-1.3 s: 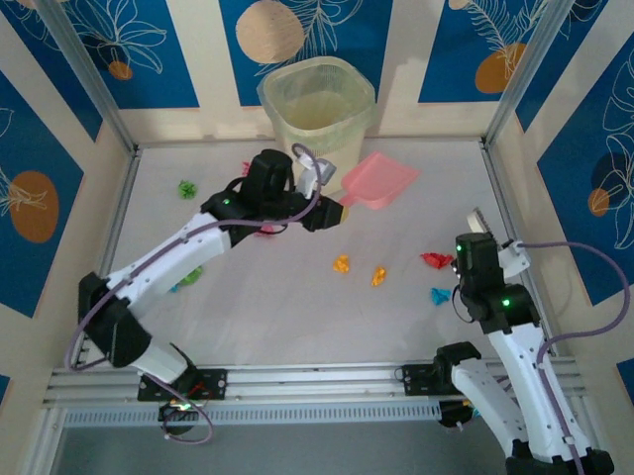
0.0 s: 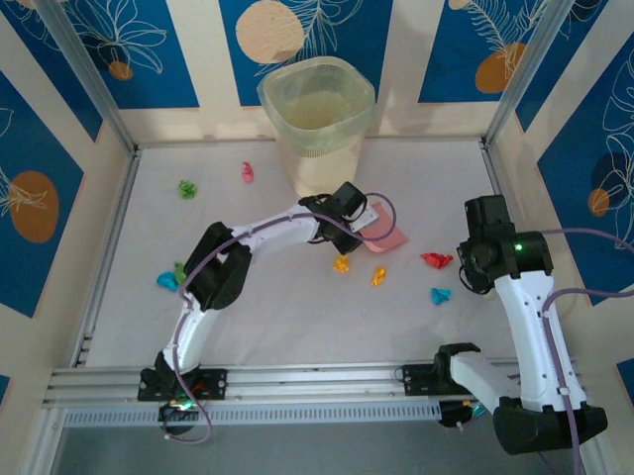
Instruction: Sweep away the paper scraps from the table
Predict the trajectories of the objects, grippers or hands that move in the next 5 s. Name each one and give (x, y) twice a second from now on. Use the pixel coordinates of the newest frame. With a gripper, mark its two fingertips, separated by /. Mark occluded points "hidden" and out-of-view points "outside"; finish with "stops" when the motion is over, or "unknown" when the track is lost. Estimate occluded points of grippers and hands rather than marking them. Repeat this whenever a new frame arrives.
white hand brush: hidden hidden hidden (420, 205) (419, 210) (418, 216) (414, 221) (422, 217) (471, 267) (445, 272) (426, 260)
red paper scrap: (437, 260) (434, 253) (430, 246) (427, 239) (418, 234) (409, 228) (398, 223) stops
blue paper scrap: (440, 295) (440, 295) (440, 295) (440, 295) (440, 295) (440, 295) (440, 295) (440, 295) (440, 295) (422, 276) (413, 256)
robot's right gripper: (474, 261)/(477, 269) (451, 249)/(454, 258) (428, 227)/(430, 236) (419, 208)/(421, 216) (458, 230)/(460, 238) (437, 232)/(439, 240) (417, 217)/(420, 224) (428, 218)/(431, 226) (472, 273)/(474, 282) (449, 297)/(451, 306) (425, 253)/(426, 261)

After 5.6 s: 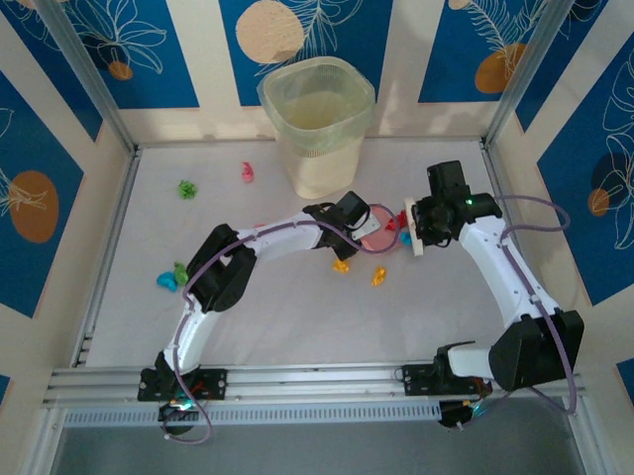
pink dustpan: (379, 232) (379, 232) (379, 232) (379, 232) (379, 231) (379, 231) (379, 231) (380, 228) (372, 224) (360, 206) (344, 184)
white hand brush: (417, 227) (410, 212) (403, 211) (395, 213) (393, 216) (413, 224) (428, 236) (443, 233) (454, 238) (437, 230) (416, 222)
red paper scrap: (396, 221) (377, 215) hidden hidden hidden hidden hidden (368, 220) (361, 219) (346, 205) (329, 188)
blue paper scrap: (406, 238) (392, 238) (389, 237) (389, 237) (389, 237) (389, 237) (389, 237) (391, 234) (386, 227) (375, 209) (361, 186)
robot's left gripper: (348, 241)/(353, 247) (348, 241)/(352, 247) (348, 241)/(352, 247) (348, 241)/(352, 247) (348, 241)/(352, 247) (348, 241)/(352, 247) (350, 241)/(354, 247) (351, 238)/(356, 244) (342, 237)/(348, 243) (329, 225)/(336, 230) (311, 211)/(319, 216)
robot's right gripper: (417, 219)/(419, 227) (411, 211)/(413, 219) (428, 204)/(432, 212) (399, 206)/(404, 212) (397, 213)/(402, 220) (429, 235)/(434, 241) (430, 264)/(435, 269) (439, 264)/(445, 269) (447, 269)/(452, 274) (444, 268)/(449, 273) (420, 259)/(426, 262)

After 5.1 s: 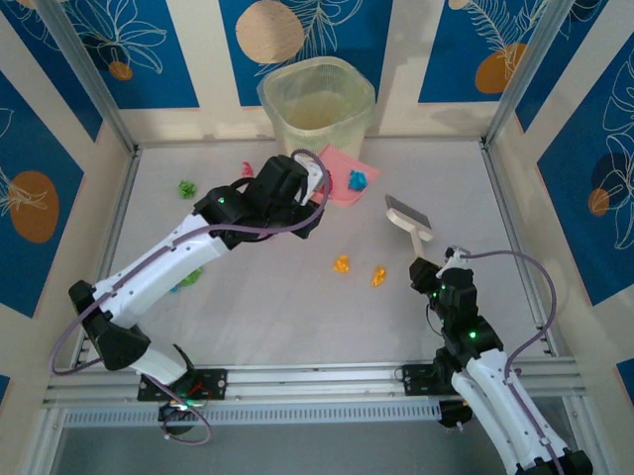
pink dustpan: (341, 178) (339, 117) (335, 93) (328, 81) (332, 66) (333, 72) (330, 58) (333, 62) (348, 92) (348, 137) (325, 203)
white hand brush: (410, 221) (376, 224) (373, 224) (372, 226) (372, 226) (372, 227) (375, 226) (377, 225) (382, 222) (387, 220) (395, 220)
red paper scrap: (325, 184) (322, 131) (319, 102) (314, 93) (318, 80) hidden hidden hidden hidden hidden hidden
blue paper scrap: (358, 181) (343, 136) (339, 103) (333, 86) hidden hidden hidden hidden hidden hidden hidden
robot's left gripper: (309, 207)/(317, 211) (307, 156)/(316, 160) (309, 127)/(319, 129) (315, 114)/(322, 112) (319, 100)/(323, 95) (322, 105)/(324, 99) (321, 90)/(322, 83) (323, 94)/(324, 87) (323, 107)/(325, 102) (336, 199)/(340, 199) (308, 281)/(314, 283)
robot's right gripper: (418, 258)/(424, 261) (396, 258)/(402, 259) (394, 258)/(399, 259) (393, 260)/(399, 261) (393, 260)/(399, 261) (393, 260)/(399, 261) (394, 259)/(400, 260) (395, 259)/(401, 260) (400, 257)/(406, 258) (402, 259)/(408, 260) (410, 260)/(416, 262)

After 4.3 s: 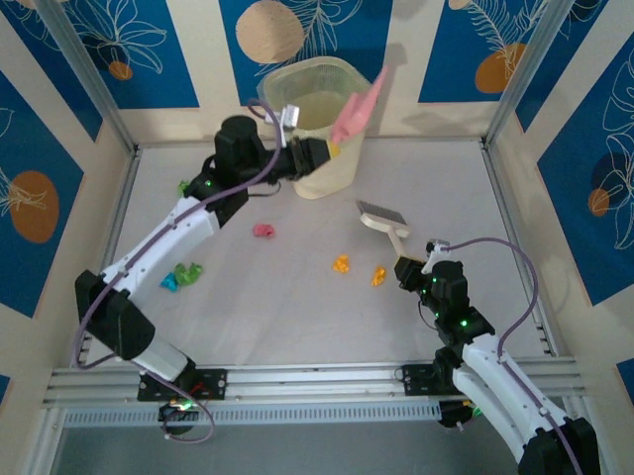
pink dustpan: (358, 111) (335, 177) (312, 242) (296, 298) (311, 308) (326, 299) (328, 295) (322, 301) (324, 298) (324, 295) (329, 295)
white hand brush: (384, 221) (392, 220) (399, 219) (396, 219) (357, 223) (342, 238) (336, 244) (337, 249) (331, 258) (321, 267) (348, 256)
orange paper scrap: (341, 264) (341, 264) (341, 264) (341, 264) (341, 264) (341, 264) (341, 265) (340, 268) (335, 276) (325, 285) (323, 291)
robot's left gripper: (335, 154)/(339, 151) (319, 257)/(325, 258) (278, 303)/(284, 306) (267, 325)/(274, 329) (281, 331)/(287, 336) (294, 322)/(300, 327) (297, 320)/(303, 325) (289, 327)/(296, 331) (291, 327)/(297, 331) (294, 321)/(301, 324) (298, 321)/(305, 325)
robot's right gripper: (400, 257)/(407, 258) (407, 259)/(413, 262) (414, 258)/(420, 261) (407, 237)/(414, 240) (369, 237)/(376, 240) (360, 245)/(367, 248) (354, 256)/(361, 259) (357, 257)/(365, 260) (355, 259)/(362, 263) (345, 277)/(352, 280) (364, 270)/(370, 274)

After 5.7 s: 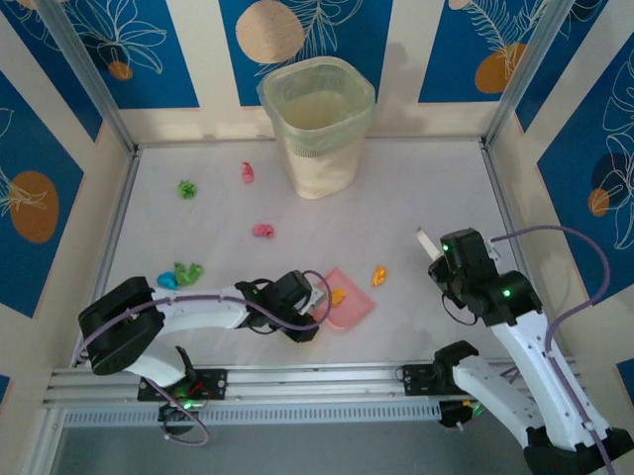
pink dustpan: (341, 300) (343, 300) (345, 301) (346, 301) (346, 300) (346, 298) (340, 292) (330, 277) (324, 243) (321, 199) (327, 128)
white hand brush: (435, 254) (409, 259) (383, 264) (358, 273) (347, 273) (365, 255) (381, 224) (389, 213) stops
orange paper scrap: (336, 297) (337, 297) (339, 297) (335, 299) (330, 302) (329, 300) (322, 294) (312, 280) (307, 247) (306, 206) (314, 139)
orange paper scrap: (378, 276) (377, 278) (375, 280) (363, 291) (352, 301) (351, 301) (344, 295) (332, 288) (325, 259) (321, 216) (328, 147)
robot's left gripper: (308, 328)/(314, 333) (312, 328)/(318, 333) (313, 327)/(318, 331) (312, 325)/(318, 330) (314, 323)/(320, 328) (314, 322)/(320, 327) (306, 321)/(312, 326) (300, 308)/(307, 313) (295, 291)/(302, 294) (299, 250)/(308, 253) (314, 178)/(323, 178)
robot's right gripper: (440, 267)/(445, 274) (414, 265)/(419, 271) (393, 271)/(398, 277) (381, 278)/(387, 284) (370, 284)/(376, 289) (382, 276)/(388, 281) (401, 242)/(409, 246) (392, 247)/(399, 248) stops

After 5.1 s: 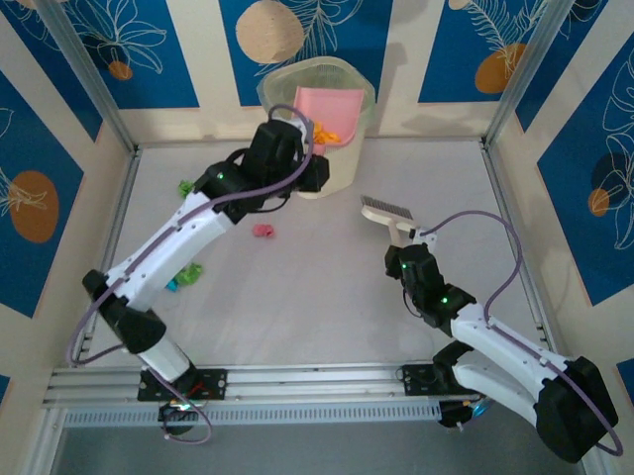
pink dustpan: (328, 118) (349, 82) (346, 72) (343, 66) (342, 61) (338, 55) (336, 52) (361, 57) (358, 128) (306, 214) (268, 269)
white hand brush: (388, 216) (383, 220) (381, 220) (380, 220) (378, 220) (377, 220) (377, 220) (377, 219) (377, 218) (375, 213) (354, 216)
orange paper scrap: (315, 130) (335, 94) (336, 87) hidden hidden hidden hidden hidden hidden hidden hidden
orange paper scrap: (329, 137) (346, 96) (342, 88) hidden hidden hidden hidden hidden hidden hidden hidden
robot's left gripper: (315, 167)/(324, 167) (342, 124)/(349, 121) (346, 106)/(350, 101) (343, 100)/(346, 93) (346, 96)/(347, 89) (344, 94)/(343, 86) (343, 89)/(341, 82) (363, 105)/(364, 98) (356, 168)/(361, 165) (287, 261)/(295, 262) (249, 309)/(256, 310)
robot's right gripper: (395, 247)/(402, 249) (390, 249)/(397, 251) (389, 248)/(396, 249) (387, 248)/(394, 249) (387, 248)/(394, 249) (386, 249)/(393, 250) (386, 249)/(393, 250) (386, 248)/(393, 249) (386, 248)/(393, 249) (387, 244)/(394, 245) (375, 245)/(382, 245)

